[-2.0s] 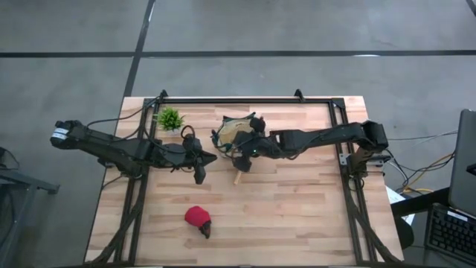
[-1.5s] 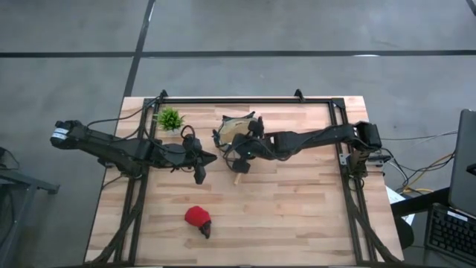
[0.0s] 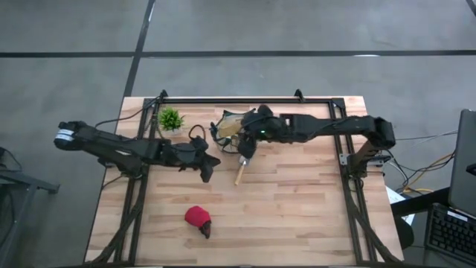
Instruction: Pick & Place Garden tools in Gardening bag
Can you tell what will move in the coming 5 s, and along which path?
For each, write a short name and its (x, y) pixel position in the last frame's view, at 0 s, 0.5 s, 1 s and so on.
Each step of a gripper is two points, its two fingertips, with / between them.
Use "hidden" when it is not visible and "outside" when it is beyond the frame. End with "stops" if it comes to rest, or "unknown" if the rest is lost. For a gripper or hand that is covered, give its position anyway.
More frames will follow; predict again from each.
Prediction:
metal trowel with wooden handle: (242, 168) (242, 168) (242, 168) (246, 172) (248, 171) (242, 157) (236, 143) (233, 135) hidden hidden hidden
robot's left gripper: (220, 159)/(220, 161) (232, 169)/(238, 174) (239, 173)/(247, 178) (239, 178)/(241, 181) (245, 176)/(246, 178) (227, 145)/(229, 148) (223, 143)/(224, 146) (219, 143)/(221, 148) (206, 136)/(210, 144) stops
robot's right gripper: (236, 134)/(240, 125) (257, 129)/(261, 120) (273, 131)/(276, 122) (272, 135)/(275, 128) (269, 134)/(271, 128) (260, 131)/(263, 126) (240, 128)/(244, 122) (238, 126)/(239, 126) (250, 131)/(250, 131) (249, 133)/(249, 133) (244, 131)/(244, 131)

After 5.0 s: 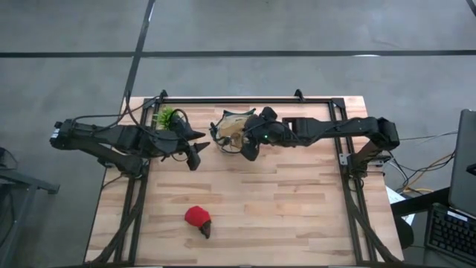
red and black gardening glove: (199, 220) (199, 220) (199, 220) (199, 220) (199, 220) (199, 221) (201, 217) (214, 193) (225, 157) (232, 121) (237, 119)
robot's left gripper: (205, 134)/(209, 141) (205, 135)/(210, 143) (205, 138)/(209, 146) (199, 176)/(198, 184) (199, 202)/(196, 209) (199, 209)/(197, 215) (200, 214)/(200, 214) (206, 194)/(206, 194) (215, 152)/(215, 152) (218, 110)/(218, 110) (222, 107)/(223, 108)
robot's right gripper: (244, 131)/(244, 131) (241, 135)/(241, 135) (239, 139)/(243, 132) (238, 129)/(244, 119) (239, 131)/(246, 121) (242, 131)/(248, 122) (242, 131)/(248, 122) (242, 131)/(248, 122) (245, 127)/(250, 119) (248, 123)/(254, 115) (248, 124)/(254, 116)

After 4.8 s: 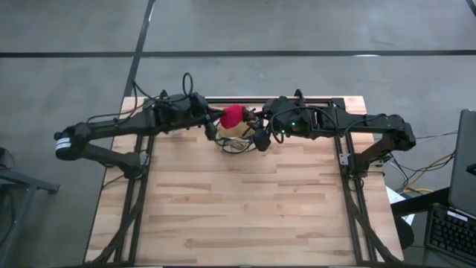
red and black gardening glove: (237, 116) (238, 123) (240, 130) (241, 134) stops
robot's left gripper: (223, 111)/(223, 111) (226, 113)/(227, 116) (220, 111)/(221, 114) (207, 116)/(207, 116) (185, 119)/(185, 119) (185, 132)/(185, 132) (184, 138)/(184, 139) (185, 141)/(185, 141) stops
robot's right gripper: (248, 124)/(254, 116) (248, 124)/(254, 115) (249, 125)/(255, 117) (257, 127)/(257, 127) (283, 124)/(283, 124) (294, 141)/(294, 141) (293, 146)/(293, 146) (294, 153)/(294, 153) stops

